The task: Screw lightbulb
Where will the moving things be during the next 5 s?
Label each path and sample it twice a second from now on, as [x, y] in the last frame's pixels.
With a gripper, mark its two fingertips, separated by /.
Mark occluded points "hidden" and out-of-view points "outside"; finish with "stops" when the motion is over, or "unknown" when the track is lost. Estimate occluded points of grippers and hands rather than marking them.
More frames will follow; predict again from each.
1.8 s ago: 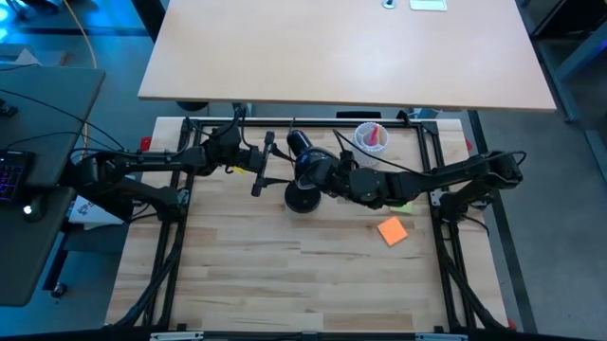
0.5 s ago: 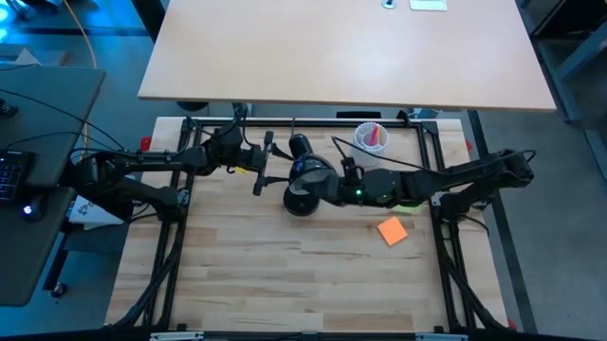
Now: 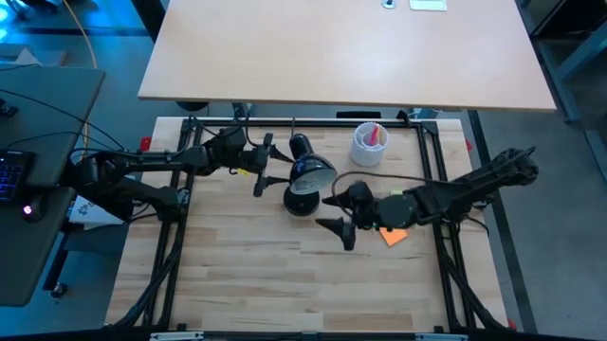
robot's left gripper: [293, 163]/[290, 180] [304, 167]/[303, 183] [310, 164]/[310, 180] [311, 171]/[311, 176] [307, 172]/[308, 176] [301, 173]/[306, 181] [285, 176]/[291, 187] [274, 165]/[280, 175] [279, 147]/[281, 157] [291, 135]/[292, 146] [294, 136]/[293, 149]
robot's right gripper: [315, 218]/[321, 200] [320, 241]/[321, 218] [324, 233]/[329, 207] [315, 238]/[319, 213] [317, 219]/[323, 198] [315, 221]/[320, 200] [316, 215]/[322, 195] [316, 203]/[316, 192] [315, 195]/[313, 185] [314, 185]/[313, 174] [312, 183]/[313, 171]

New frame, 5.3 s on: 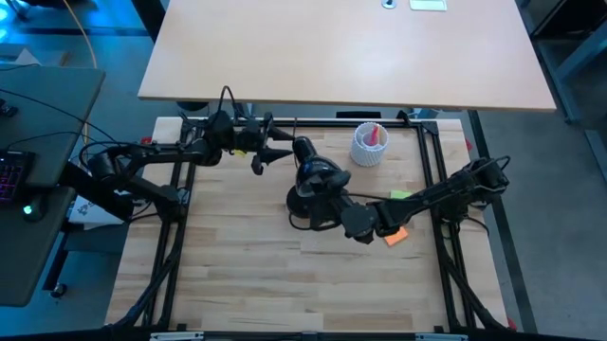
black desk lamp: [312, 176] [314, 178] [318, 176] [318, 176] [319, 176] [318, 177] [318, 177] [317, 176] [317, 172] [320, 172] [325, 176]
white lightbulb: [319, 176] [322, 178] [326, 175] [326, 175] [327, 174] [327, 175] [326, 175] [326, 173] [325, 169] [329, 170] [334, 175]
robot's left gripper: [295, 139]/[293, 151] [298, 145]/[296, 158] [300, 150]/[298, 165] [297, 156]/[297, 173] [291, 167]/[294, 183] [290, 171]/[294, 187] [291, 172]/[294, 188] [290, 153]/[290, 167] [299, 142]/[295, 154] [306, 140]/[301, 152] [309, 150]/[303, 162]
robot's right gripper: [311, 179]/[314, 166] [309, 177]/[320, 163] [311, 173]/[324, 161] [313, 168]/[330, 159] [314, 163]/[331, 156] [312, 173]/[330, 162] [317, 186]/[336, 170] [323, 195]/[327, 181] [323, 182]/[326, 169] [323, 177]/[327, 163] [322, 176]/[328, 162]

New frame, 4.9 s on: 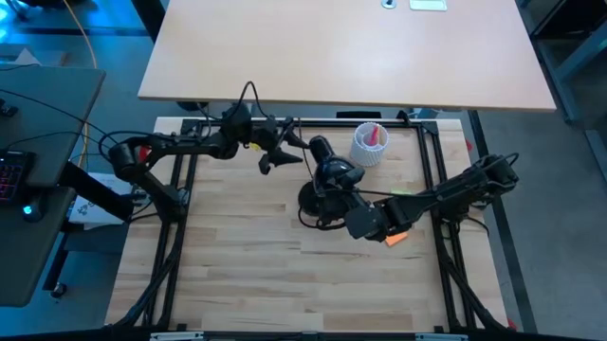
black desk lamp: [324, 176] [326, 175] [325, 176] [325, 176] [325, 176] [325, 176] [327, 176] [333, 178] [335, 184] [337, 187] [337, 188]
white lightbulb: [334, 175] [336, 174] [334, 175] [333, 177] [332, 177] [333, 177] [334, 177] [338, 180] [343, 186] [344, 191] [345, 192]
robot's left gripper: [309, 149]/[303, 161] [308, 155]/[300, 168] [300, 160]/[295, 175] [299, 172]/[298, 186] [297, 175]/[297, 190] [309, 175]/[309, 189] [316, 169]/[318, 182] [328, 169]/[329, 183] [329, 177]/[330, 189] [330, 180]/[330, 188] [330, 183]/[330, 185]
robot's right gripper: [322, 177]/[327, 163] [322, 173]/[335, 158] [318, 169]/[337, 158] [315, 179]/[333, 164] [314, 206]/[327, 187] [330, 225]/[344, 207] [332, 226]/[348, 207] [327, 222]/[341, 204] stops

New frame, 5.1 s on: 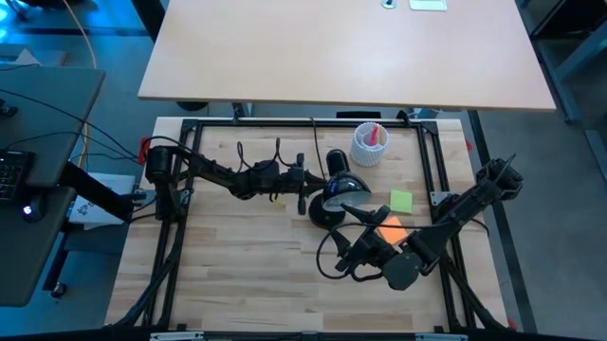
black desk lamp: [338, 189] [338, 189] [338, 189] [338, 189] [338, 189] [338, 189] [338, 189] [338, 189] [334, 195] [324, 203] [321, 205]
white lightbulb: [345, 192] [345, 192] [345, 192] [345, 192] [345, 192] [345, 192] [345, 192] [345, 192] [344, 201] [334, 205] [331, 207]
robot's left gripper: [330, 184]/[330, 185] [323, 183]/[323, 183] [313, 181]/[313, 181] [311, 176]/[313, 183] [314, 175]/[317, 186] [314, 176]/[317, 188] [326, 181]/[326, 197] [339, 180]/[340, 196] [334, 186]/[334, 189] [318, 193]/[319, 196] [315, 197]/[317, 200]
robot's right gripper: [327, 224]/[341, 205] [331, 227]/[345, 208] [334, 224]/[350, 207] [335, 223]/[351, 206] [335, 223]/[351, 206] [336, 227]/[352, 209] [340, 242]/[355, 221] [342, 250]/[356, 227] [352, 267]/[365, 243] [352, 261]/[365, 238] [344, 252]/[358, 230]

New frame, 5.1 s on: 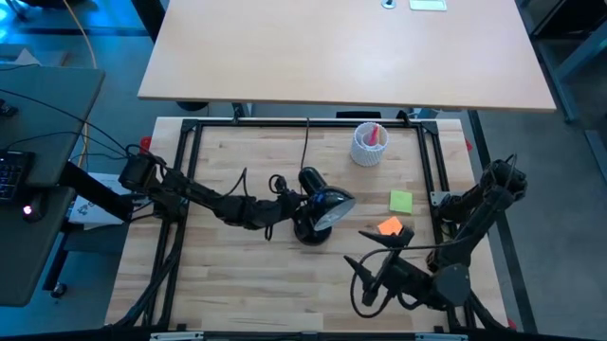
robot's left gripper: [314, 196]/[316, 200] [314, 195]/[319, 208] [297, 182]/[303, 200] [282, 182]/[286, 200] [296, 179]/[295, 197] [294, 165]/[291, 182] [296, 163]/[292, 182] [297, 174]/[292, 193] [298, 179]/[293, 197] [299, 177]/[294, 195] [297, 157]/[296, 174]
robot's right gripper: [345, 255]/[358, 232] [345, 260]/[358, 236] [345, 260]/[357, 236] [336, 261]/[345, 239] [334, 222]/[340, 209] [329, 209]/[328, 200] [321, 205]/[328, 189] [316, 205]/[332, 186] [321, 224]/[335, 204] [325, 228]/[326, 217] [328, 218]/[331, 208]

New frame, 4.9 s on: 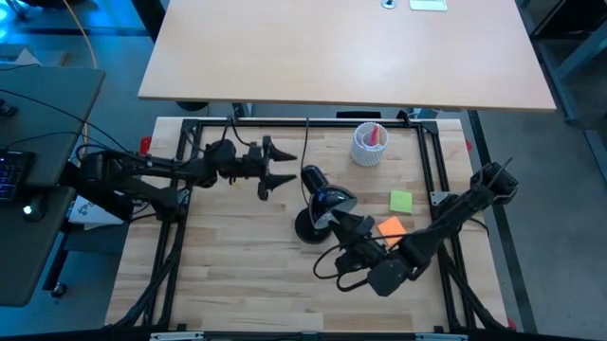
robot's left gripper: [298, 160]/[297, 177] [298, 140]/[296, 155] [312, 153]/[308, 168] [314, 157]/[309, 175] [316, 164]/[312, 181] [316, 177]/[314, 196] [324, 183]/[325, 202] [331, 187]/[331, 201] [329, 192]/[330, 195] [318, 187]/[319, 190] [316, 188]/[317, 192]
robot's right gripper: [329, 220]/[332, 210] [325, 207]/[329, 195] [322, 203]/[330, 189] [317, 196]/[336, 181] [323, 204]/[343, 189] [330, 224]/[348, 206] [336, 243]/[352, 222] [336, 243]/[352, 222] [335, 237]/[352, 217] [331, 243]/[335, 232] [326, 214]/[330, 204]

